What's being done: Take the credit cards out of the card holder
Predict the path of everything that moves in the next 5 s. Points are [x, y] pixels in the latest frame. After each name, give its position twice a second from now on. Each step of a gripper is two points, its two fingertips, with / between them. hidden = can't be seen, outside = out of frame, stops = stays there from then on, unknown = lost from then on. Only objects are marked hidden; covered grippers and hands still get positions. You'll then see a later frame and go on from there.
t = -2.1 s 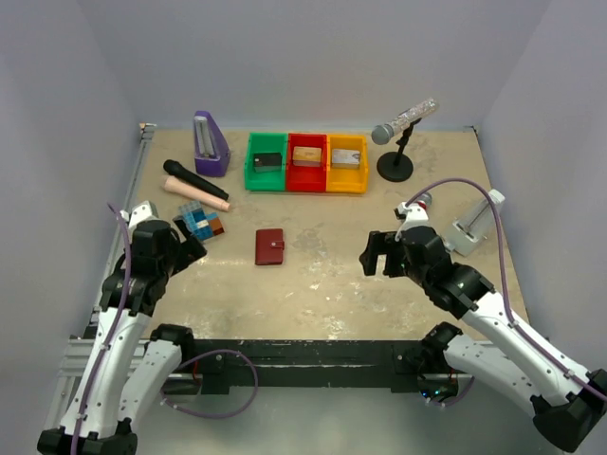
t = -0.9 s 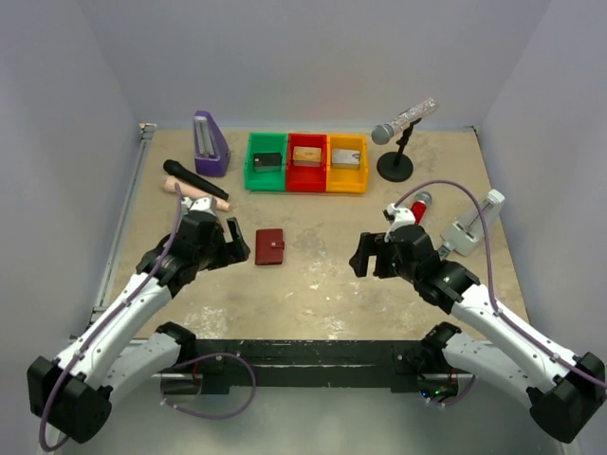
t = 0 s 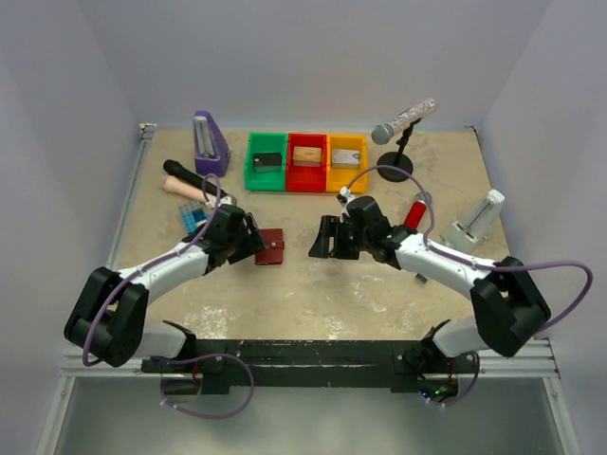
red card holder: [269, 246] [269, 246] [269, 246] [269, 246] [269, 246] [273, 250] [282, 256] [297, 273] [303, 278] [301, 283] [296, 283]
robot's left gripper: [249, 253]/[267, 244] [248, 252]/[262, 245] [250, 256]/[261, 251] [252, 256]/[262, 251] [252, 256]/[262, 251] [253, 256]/[261, 252] [247, 260]/[262, 252] [248, 275]/[266, 263] [267, 278]/[280, 268] [281, 269]/[286, 263] [289, 278]/[291, 275]
robot's right gripper: [310, 253]/[329, 254] [295, 248]/[309, 251] [281, 249]/[291, 252] [279, 250]/[288, 252] [278, 252]/[283, 253] [276, 254]/[278, 255] [285, 258]/[285, 258] [303, 280]/[303, 280] [313, 286]/[313, 286] [309, 290]/[309, 290] [304, 291]/[304, 291]

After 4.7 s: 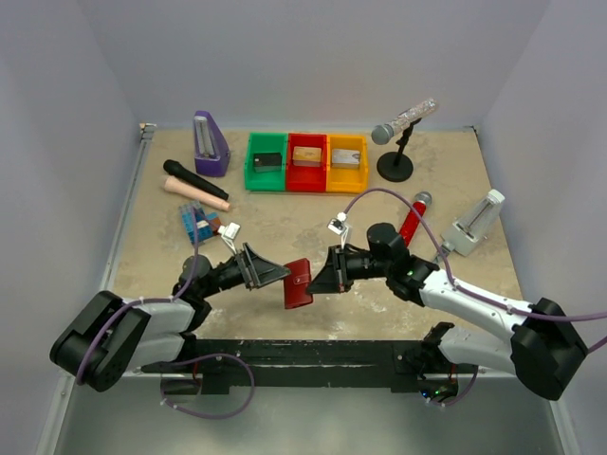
red card holder: [298, 283] [295, 283] [293, 282] [291, 282] stops
robot's left gripper: [286, 275]/[289, 270] [290, 277]/[291, 275] [289, 275]/[290, 274] [287, 272]/[287, 272] [286, 270]/[286, 270] [285, 271]/[285, 271] [282, 269]/[284, 269] stops
robot's right gripper: [306, 290]/[306, 290] [304, 292]/[304, 292] [304, 290]/[304, 290] [304, 289]/[304, 289] [304, 291]/[304, 291] [303, 293]/[307, 290] [311, 280]/[327, 268] [306, 272]/[327, 259] [293, 274]/[312, 261] [289, 277]/[306, 265] [289, 278]/[303, 268]

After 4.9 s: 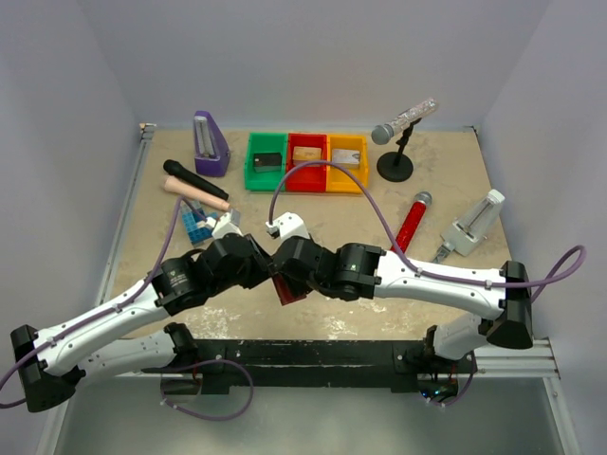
red card holder: [288, 280] [288, 281] [288, 282] [288, 283] [288, 283] [286, 284] [286, 287] [289, 289] [296, 293] [300, 298] [303, 304]
robot's left gripper: [280, 269]/[283, 266] [279, 271]/[283, 268] [280, 271]/[284, 268] [277, 273]/[280, 270] [276, 274]/[279, 271] [274, 274]/[277, 272] [273, 275]/[277, 272] [281, 282]/[284, 282] [290, 282]/[291, 284] [297, 287]/[296, 290] [297, 291]/[295, 294]
robot's right gripper: [289, 278]/[303, 268] [291, 277]/[298, 272] [294, 276]/[294, 276] [294, 277]/[294, 277] [294, 276]/[294, 276] [299, 274]/[299, 274] [307, 271]/[308, 270] [299, 298]/[304, 292] [306, 296]/[309, 292] [316, 293]/[320, 288] [319, 295]/[324, 285]

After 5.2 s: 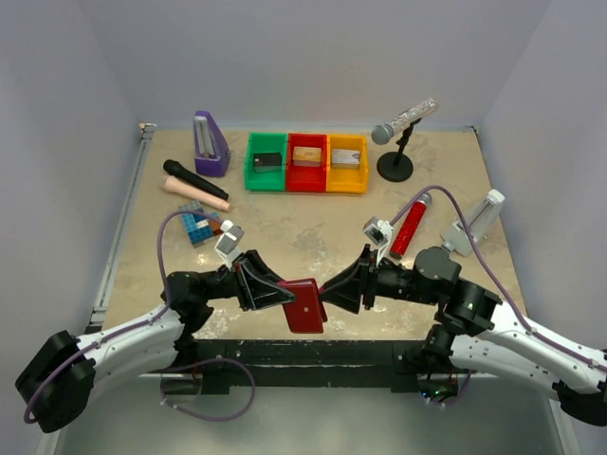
red card holder: [303, 305] [303, 309] [303, 310] [303, 310] [316, 302] [326, 280] [320, 280] [312, 283] [307, 285] [293, 287] [287, 289]
robot's left gripper: [297, 292]/[295, 295] [298, 294]/[296, 297] [299, 295]/[297, 298] [298, 294]/[296, 297] [282, 260]/[284, 274] [289, 271]/[300, 280] [296, 275]/[310, 282] [298, 273]/[314, 278] [298, 275]/[303, 276] [290, 277]/[290, 277] [284, 279]/[284, 279]
robot's right gripper: [319, 294]/[324, 285] [314, 298]/[317, 288] [309, 300]/[311, 293] [307, 298]/[308, 296] [319, 292]/[320, 290] [332, 268]/[334, 267] [326, 267]/[329, 267] [317, 270]/[320, 269] [318, 272]/[321, 271] [303, 287]/[310, 284] [290, 295]/[301, 288]

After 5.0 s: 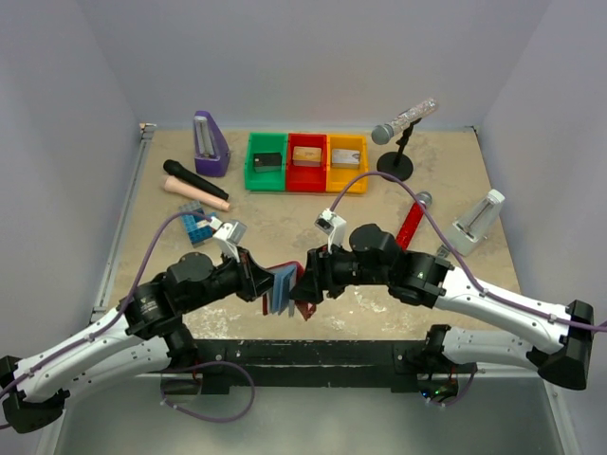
red card holder: [286, 289] [285, 286] [283, 283] [287, 287] [294, 291] [292, 297] [289, 301] [290, 302] [292, 301] stops
robot's left gripper: [282, 278]/[282, 278] [275, 276]/[275, 276] [272, 273]/[272, 273] [271, 275]/[271, 275] [249, 280]/[263, 280] [253, 286]/[265, 284] [279, 290]/[279, 290] stops
robot's right gripper: [290, 293]/[303, 286] [286, 289]/[299, 282] [285, 289]/[295, 284] [295, 289]/[295, 289] [301, 294]/[301, 294] [301, 302]/[301, 302] [301, 305]/[302, 305] [301, 309]/[310, 308] [308, 303]/[311, 302] [317, 297]/[331, 293] [313, 280]/[322, 275]

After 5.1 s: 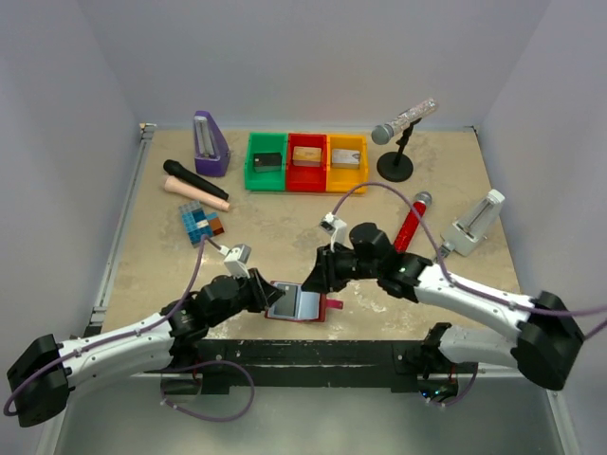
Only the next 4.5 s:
robot's left gripper: [281, 291]/[285, 291] [283, 294]/[284, 294] [281, 299]/[281, 299] [279, 302]/[279, 302] [280, 302]/[280, 302] [278, 303]/[278, 303] stops
robot's right gripper: [303, 287]/[306, 285] [303, 302]/[303, 302] [304, 307]/[306, 307] [305, 305]/[311, 304] [295, 300]/[300, 300] stops

